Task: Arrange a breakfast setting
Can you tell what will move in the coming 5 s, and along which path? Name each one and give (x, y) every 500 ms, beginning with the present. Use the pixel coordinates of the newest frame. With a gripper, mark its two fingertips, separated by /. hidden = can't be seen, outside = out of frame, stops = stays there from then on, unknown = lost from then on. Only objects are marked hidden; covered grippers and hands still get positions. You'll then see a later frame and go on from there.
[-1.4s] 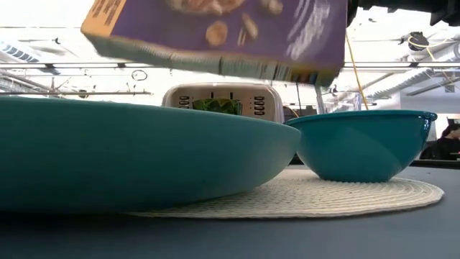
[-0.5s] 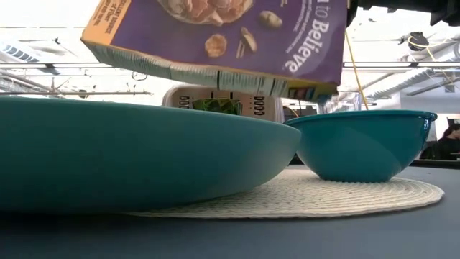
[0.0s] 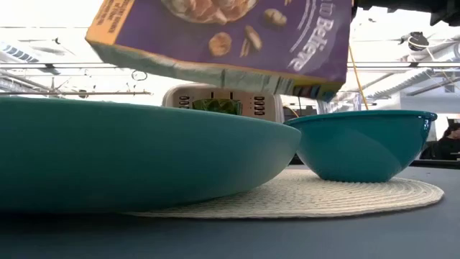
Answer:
purple cereal box: (225, 14) (224, 14) (223, 14) (221, 14) (227, 17) (233, 17) (233, 19) (232, 21) (234, 17) (231, 19) (230, 17)
robot's left gripper: (157, 8)/outside (155, 12)/outside (156, 14)/outside outside (167, 2)/outside outside outside outside outside stops
robot's right gripper: outside outside outside/(299, 6) outside/(300, 5) outside/(303, 1) outside outside/(305, 0) outside/(305, 5) outside outside outside

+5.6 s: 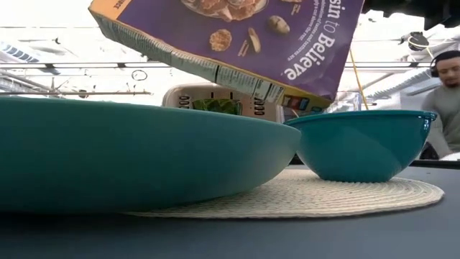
purple cereal box: (230, 15) (234, 15) (231, 16) (230, 18) (230, 19) (230, 15) (232, 18) (232, 18) (232, 18) (233, 14) (236, 5)
robot's right gripper: outside outside outside outside outside outside outside outside outside (346, 3)/(334, 22) (346, 7)/(334, 26)

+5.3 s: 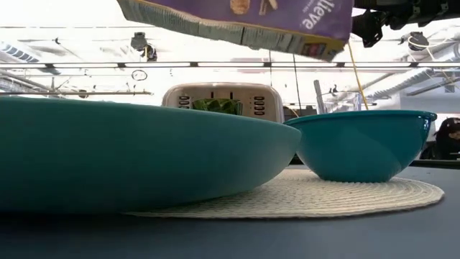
purple cereal box: (238, 0) (237, 0) (233, 0) (235, 0) (219, 0) (212, 0) hidden (219, 0) stops
robot's right gripper: (346, 8)/(335, 27) (346, 8)/(335, 27) (346, 8)/(335, 27) (346, 5)/(334, 24) (346, 4)/(334, 24) (337, 11)/(327, 32) outside/(294, 3) outside outside outside outside

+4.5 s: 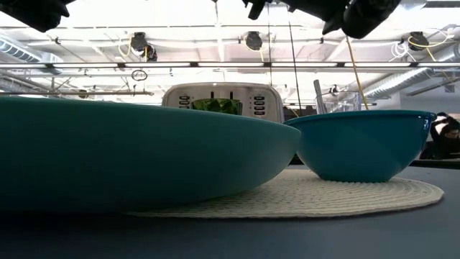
purple cereal box: (219, 0) (219, 0) (220, 0) (221, 0) (222, 0) (224, 0) (226, 0) stops
robot's right gripper: outside outside outside outside outside outside outside outside outside outside/(257, 1) outside/(257, 3)

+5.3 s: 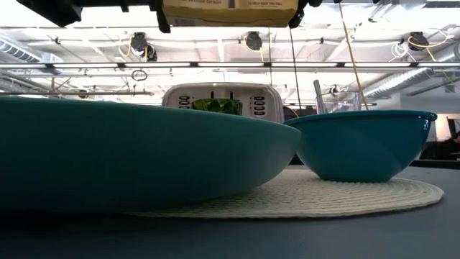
purple cereal box: (230, 0) (230, 0) (230, 0) (231, 0) (209, 0) (187, 0) (158, 3) (139, 24) (128, 58) (128, 71) (126, 78)
robot's left gripper: outside outside outside outside outside outside outside (128, 55)/(137, 53) (114, 89)/(124, 87) (113, 105)/(124, 103) (109, 119)/(121, 117)
robot's right gripper: outside/(257, 1) outside/(257, 1) outside/(257, 2) outside/(256, 6) outside outside stops

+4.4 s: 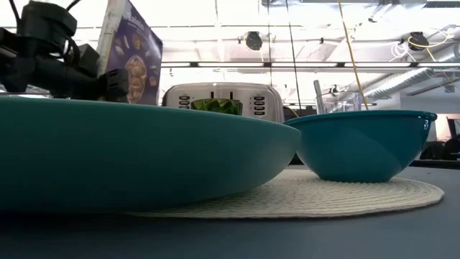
purple cereal box: (128, 69) (127, 77) (125, 85) (125, 90) (126, 90) stops
robot's left gripper: (117, 100)/(128, 98) (110, 117)/(122, 116) (109, 126)/(121, 126) (111, 133)/(122, 133) (112, 134)/(123, 134) (112, 134)/(123, 134) (110, 135)/(127, 136) (105, 134)/(131, 135) (104, 134)/(132, 135) (112, 128)/(138, 125) (109, 113)/(137, 110)

